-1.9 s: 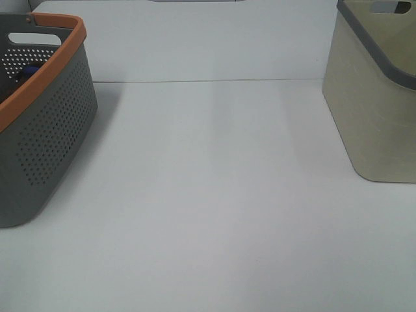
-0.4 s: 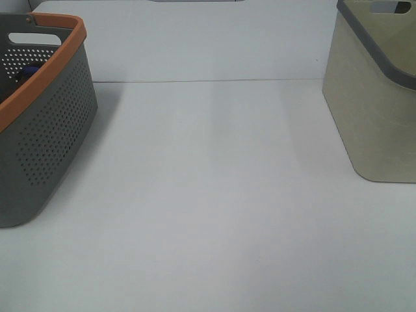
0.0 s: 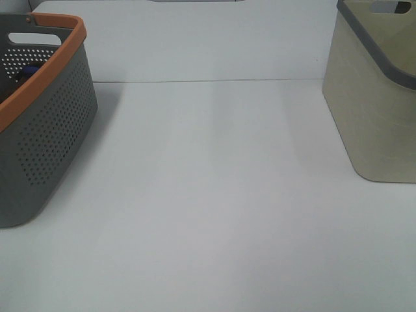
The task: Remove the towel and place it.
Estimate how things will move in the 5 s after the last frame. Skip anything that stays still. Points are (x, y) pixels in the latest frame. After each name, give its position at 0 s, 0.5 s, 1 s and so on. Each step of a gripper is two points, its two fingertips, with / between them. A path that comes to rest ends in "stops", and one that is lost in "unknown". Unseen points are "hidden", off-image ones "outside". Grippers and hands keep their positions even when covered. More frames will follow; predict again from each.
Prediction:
left gripper: outside outside outside outside outside outside outside outside outside (1, 115)/(13, 107) (5, 123)/(14, 116)

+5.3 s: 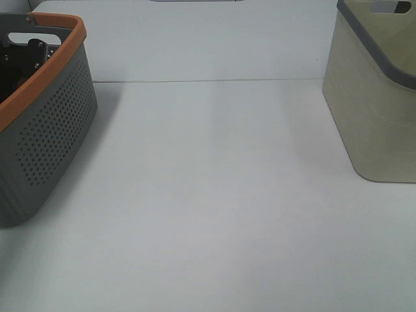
brown towel: (4, 101) (4, 101) (3, 95) (4, 68) (29, 29) (147, 42) (197, 58) (223, 69) (262, 81) (300, 93) (282, 90)
right gripper: outside outside outside outside outside outside outside (342, 44)/(359, 2) (324, 53)/(336, 14) (312, 50)/(322, 30) (259, 114)/(265, 107)

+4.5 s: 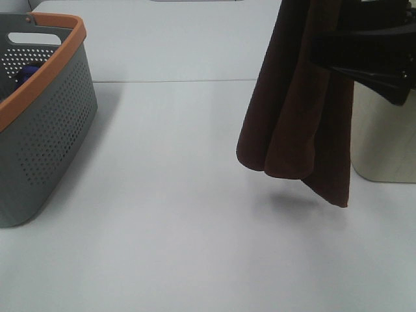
brown towel: (302, 94) (280, 89) (281, 84) (286, 83) (276, 88) (272, 91) (267, 93) (266, 92) (264, 75) (255, 53) (251, 45)
right gripper: (311, 49)/(321, 31) (256, 118)/(261, 112) (237, 142)/(240, 142) (245, 146)/(248, 148) (254, 155)/(256, 157) (261, 161)/(264, 162) (270, 153)/(272, 155) (310, 123)/(313, 125) (335, 58)/(338, 61) outside outside

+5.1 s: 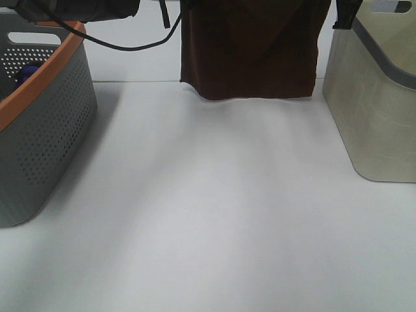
brown towel: (252, 44) (258, 88) (242, 131) (229, 151) (225, 179) (222, 188) stops
left gripper: (191, 8)/(194, 3) (190, 93)/(194, 88) (141, 146)/(146, 143) (121, 174)/(126, 171) (107, 196)/(112, 193) (104, 208)/(111, 201) (128, 183)/(136, 173) outside outside outside outside
right gripper: outside (302, 80)/(306, 82) (303, 123)/(307, 125) (297, 180)/(303, 183) (300, 218)/(306, 222) (294, 230)/(321, 226) (283, 196)/(321, 196) outside outside outside outside

